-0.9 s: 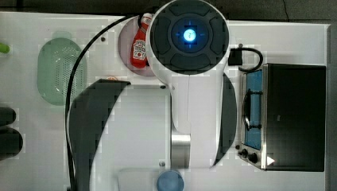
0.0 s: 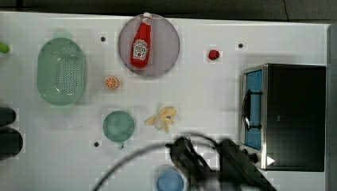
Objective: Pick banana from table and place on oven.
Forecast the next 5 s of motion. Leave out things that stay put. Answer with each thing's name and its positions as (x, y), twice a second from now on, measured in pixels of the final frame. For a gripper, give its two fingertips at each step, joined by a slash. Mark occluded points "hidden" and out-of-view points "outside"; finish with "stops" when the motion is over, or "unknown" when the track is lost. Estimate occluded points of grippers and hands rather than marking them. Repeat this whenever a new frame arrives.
peeled yellow banana: (162, 118) (162, 118) (162, 118) (162, 118) (162, 118) hidden hidden hidden hidden (232, 94) hidden
gripper: (215, 181)/(186, 147) (182, 134)/(161, 115) (181, 122)/(162, 104) (179, 117)/(163, 101) (169, 132)/(156, 117) (165, 123)/(158, 115) (161, 113)/(155, 107) (169, 107)/(162, 99) (174, 117)/(165, 105) (228, 107)/(219, 94) (299, 117)/(289, 107)

